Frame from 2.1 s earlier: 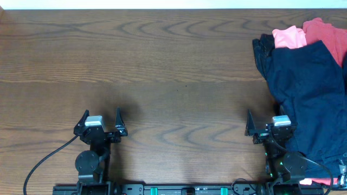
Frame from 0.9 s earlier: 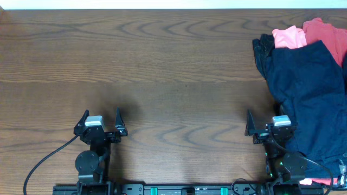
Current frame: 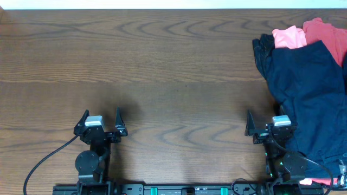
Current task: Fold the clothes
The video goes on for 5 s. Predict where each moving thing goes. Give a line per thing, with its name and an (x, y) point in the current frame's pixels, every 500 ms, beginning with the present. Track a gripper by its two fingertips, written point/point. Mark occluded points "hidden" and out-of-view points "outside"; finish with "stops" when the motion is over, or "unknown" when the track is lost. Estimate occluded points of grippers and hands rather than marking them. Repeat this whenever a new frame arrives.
navy blue shorts: (310, 103) (310, 103) (310, 103) (310, 103) (310, 103) (310, 103) (310, 103) (302, 103) (281, 99) (259, 94) (259, 94)
robot's left gripper: (89, 111)/(118, 109) (90, 112)/(118, 108) (92, 109)/(119, 104) (90, 109)/(118, 102) (90, 110)/(118, 104) (90, 110)/(118, 104) (90, 110)/(118, 104) (90, 110)/(118, 104) (90, 109)/(118, 103) (103, 110)/(129, 103) (139, 120)/(160, 112)
robot's right gripper: (249, 110)/(279, 106) (249, 110)/(279, 107) (255, 102)/(286, 101) (257, 82)/(288, 81) (267, 84)/(288, 83) (271, 88)/(280, 88) (278, 87)/(278, 87) (263, 68)/(263, 68) (191, 57)/(191, 57) (189, 76)/(215, 68) (240, 81)/(270, 80)

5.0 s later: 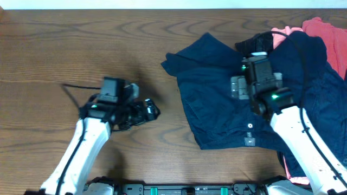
navy blue shorts: (259, 94) (259, 94) (250, 96) (203, 104) (151, 97) (148, 96) (145, 95) (143, 89) (142, 84) stops
robot's left gripper: (139, 120)/(160, 112) (176, 129)/(197, 124) (200, 140)/(201, 140) (130, 127)/(131, 127) (76, 92)/(79, 89) (97, 129)/(112, 115) (126, 148)/(140, 137) (136, 143)/(136, 143) (128, 117)/(128, 117) (117, 138)/(133, 126) (125, 149)/(139, 135)
robot's right gripper: (240, 81)/(270, 80) (254, 88)/(285, 88) (255, 89)/(285, 90) (253, 91)/(284, 91) (242, 94)/(270, 94) (233, 101)/(259, 102) (225, 101)/(243, 104) (229, 103)/(229, 103) (229, 100)/(229, 100) (223, 97)/(234, 102) (221, 95)/(236, 102)

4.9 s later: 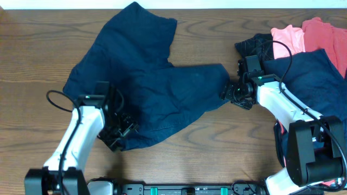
navy blue shorts: (140, 82) (140, 82) (139, 86) (139, 90) (141, 88) (161, 82) (188, 92) (184, 89) (179, 87) (174, 89) (172, 88)
robot's left gripper: (123, 146)/(137, 132) (128, 155)/(138, 138) (131, 150)/(132, 150) (129, 155)/(129, 154) (129, 153)/(129, 153) (133, 130)/(134, 129) (140, 132)/(140, 132) (134, 110)/(134, 109) (124, 100)/(125, 99) (109, 103)/(115, 87) (106, 126)/(118, 103)
robot's right gripper: (221, 95)/(236, 102) (221, 96)/(236, 102) (222, 99)/(237, 105) (217, 106)/(232, 113) (221, 107)/(221, 107) (258, 86)/(258, 86) (281, 86)/(281, 86) (252, 57)/(252, 57) (222, 40)/(222, 40) (204, 50)/(218, 47) (214, 81)/(224, 80)

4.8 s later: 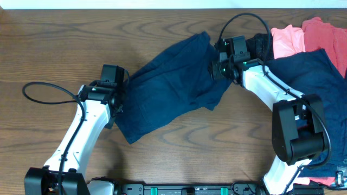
navy blue shorts: (172, 88) (172, 88) (172, 88) (170, 91) (164, 100) (157, 111) (163, 108) (170, 105) (176, 102) (181, 103) (185, 104)
robot's left gripper: (104, 120)/(114, 97) (110, 129)/(125, 108) (117, 130)/(129, 116) (125, 121)/(125, 121) (119, 128)/(119, 128) (114, 109)/(115, 109) (114, 109)/(115, 108) (123, 99)/(124, 98) (167, 89)/(168, 89) (173, 80)/(183, 76) (144, 69)/(156, 62)
robot's right gripper: (210, 70)/(221, 69) (214, 80)/(228, 78) (214, 68)/(225, 67) (198, 79)/(206, 77) (176, 105)/(176, 105) (136, 135)/(138, 133) (181, 101)/(185, 100) (207, 103)/(210, 102) (201, 108)/(205, 107) (217, 113)/(224, 112) (209, 85)/(216, 84)

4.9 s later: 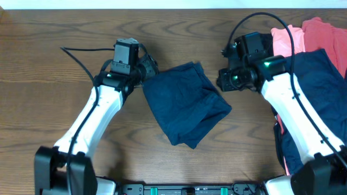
navy blue shorts: (185, 103) (185, 107) (186, 109) (188, 106) (190, 104) (191, 104) (191, 104) (153, 98) (107, 92) (69, 86) (69, 86)
robot's left gripper: (144, 69)/(156, 63) (146, 85)/(157, 79) (150, 111)/(162, 104) (154, 100)/(171, 92) (154, 91)/(171, 83) (153, 90)/(173, 85) (169, 94)/(169, 94) (116, 76)/(116, 75) (46, 101)/(47, 93) (39, 100)/(42, 76) (103, 88)/(126, 76)
robot's right gripper: (217, 83)/(224, 82) (195, 109)/(200, 108) (207, 108)/(214, 106) (209, 102)/(217, 99) (209, 102)/(218, 99) (209, 102)/(218, 99) (210, 103)/(219, 100) (225, 75)/(240, 73) (238, 71)/(255, 70) (232, 72)/(256, 71) (229, 71)/(254, 72)

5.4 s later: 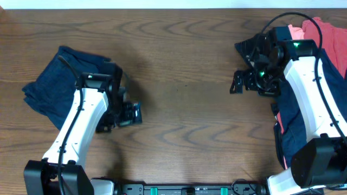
robot's left gripper: (111, 131)/(138, 125) (100, 123)/(130, 118) (88, 133)/(119, 131) (88, 134)/(119, 132) (88, 134)/(119, 132) (88, 134)/(119, 132) (88, 134)/(120, 132) (88, 134)/(119, 132) (88, 134)/(120, 132) (82, 141)/(114, 135) (90, 116)/(118, 112)
robot's right gripper: (232, 92)/(257, 96) (240, 82)/(268, 83) (255, 113)/(286, 114) (254, 132)/(285, 134) (255, 133)/(286, 135) (254, 120)/(284, 120) (247, 110)/(278, 107) stops

